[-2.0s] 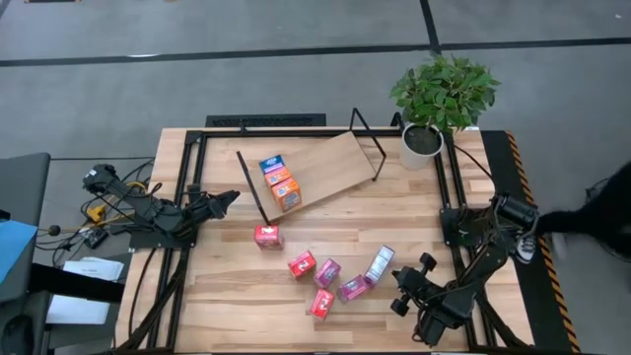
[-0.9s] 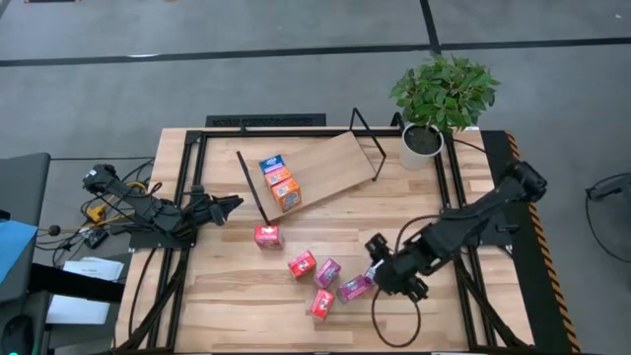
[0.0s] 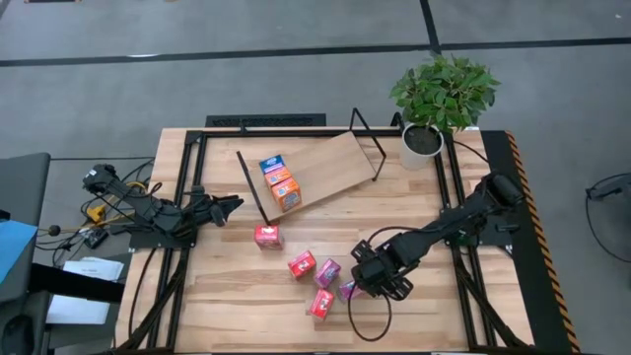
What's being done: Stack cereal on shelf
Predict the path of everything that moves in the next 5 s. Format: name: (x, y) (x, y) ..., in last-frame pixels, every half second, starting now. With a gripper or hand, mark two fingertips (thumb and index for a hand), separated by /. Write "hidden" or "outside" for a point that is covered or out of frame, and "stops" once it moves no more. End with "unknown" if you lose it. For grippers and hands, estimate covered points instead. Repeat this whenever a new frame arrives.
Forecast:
purple cereal box: hidden hidden hidden hidden (352, 227) (325, 178) (318, 177) (325, 178) stops
right gripper: (381, 274)/(367, 263) (381, 274)/(368, 264) (381, 273)/(370, 264) (375, 270)/(365, 259) (356, 233)/(353, 220) (327, 182)/(333, 170) (320, 182)/(327, 170) (326, 186)/(329, 167) (330, 189)/(329, 165) stops

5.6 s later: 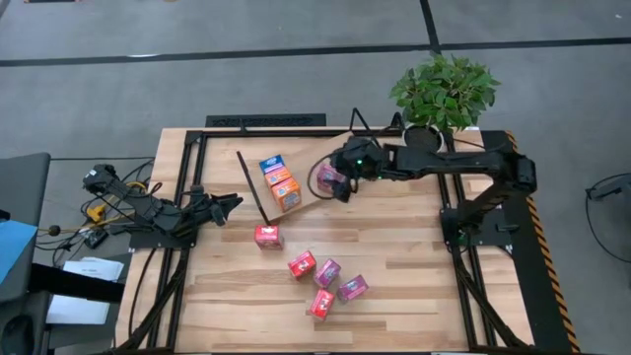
purple cereal box: (330, 177) (330, 177) (330, 177) (325, 173) (320, 169) (315, 165) (307, 161) stops
right gripper: (332, 185)/(333, 165) (332, 184)/(333, 165) (332, 182)/(333, 166) (327, 177)/(328, 162) (322, 171)/(323, 158) (317, 166)/(317, 154) (310, 160)/(308, 148) (307, 155)/(303, 142) stops

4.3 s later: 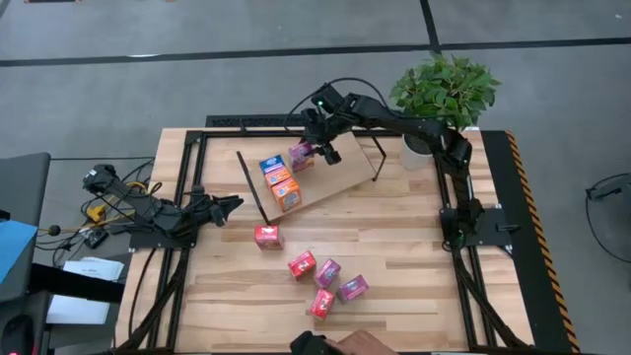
right gripper: (305, 155)/(301, 142) (307, 157)/(301, 144) (311, 155)/(299, 139) (317, 147)/(306, 131) (324, 146)/(318, 132) (314, 148)/(303, 137) (310, 143)/(296, 136) (335, 171)/(328, 157) (367, 248)/(357, 231) (369, 283)/(357, 264) (360, 296)/(350, 278)
human hand: (330, 352)/(324, 340) (330, 352)/(322, 338) (329, 351)/(319, 334) (340, 352)/(332, 340) (358, 353)/(353, 350) (349, 353)/(343, 348) (348, 353)/(342, 343) outside outside outside outside

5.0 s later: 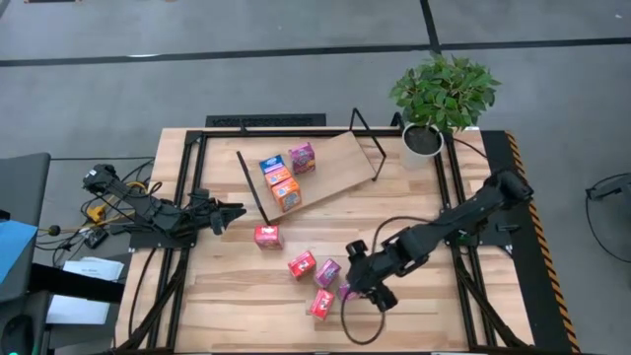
purple cereal box: (352, 289) (352, 289) (353, 287) (357, 280) hidden hidden (319, 174) (311, 171) stops
right gripper: (360, 297)/(349, 279) (358, 296)/(348, 281) (358, 293)/(350, 281) (361, 286)/(353, 273) (353, 240)/(346, 228) (338, 201)/(332, 188) (324, 181)/(319, 169) (314, 175)/(309, 162) stops

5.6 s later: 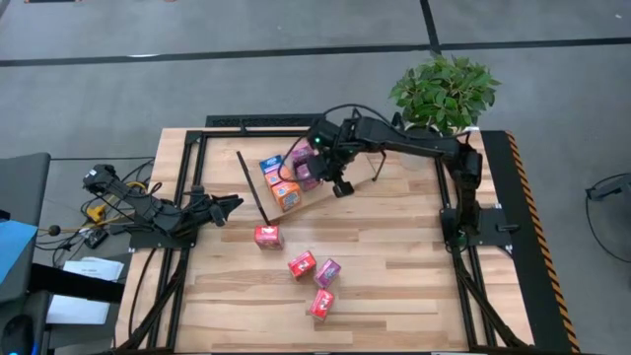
right gripper: (312, 176)/(307, 163) (311, 176)/(306, 164) (310, 177)/(305, 163) (309, 175)/(304, 162) (309, 175)/(303, 160) (310, 175)/(302, 158) (311, 176)/(302, 158) (312, 179)/(305, 160) (311, 179)/(303, 160) (311, 178)/(303, 160) (315, 189)/(307, 170)

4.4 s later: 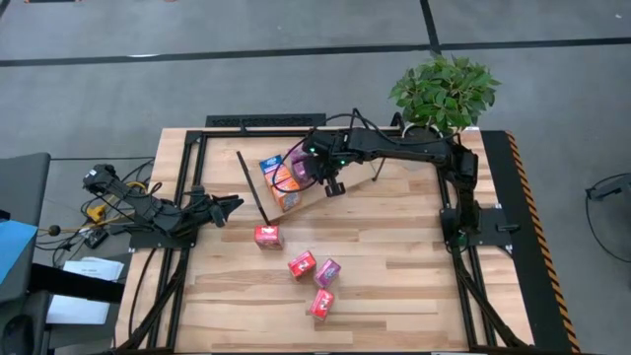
left gripper: (244, 201)/(239, 196) (244, 201)/(239, 196) (246, 208)/(241, 201) (247, 214)/(244, 206) stops
right gripper: (311, 177)/(303, 159) (314, 181)/(306, 163) (321, 222)/(311, 205) (326, 272)/(311, 257) (327, 274)/(313, 260) (329, 277)/(314, 262) (330, 279)/(316, 264) stops

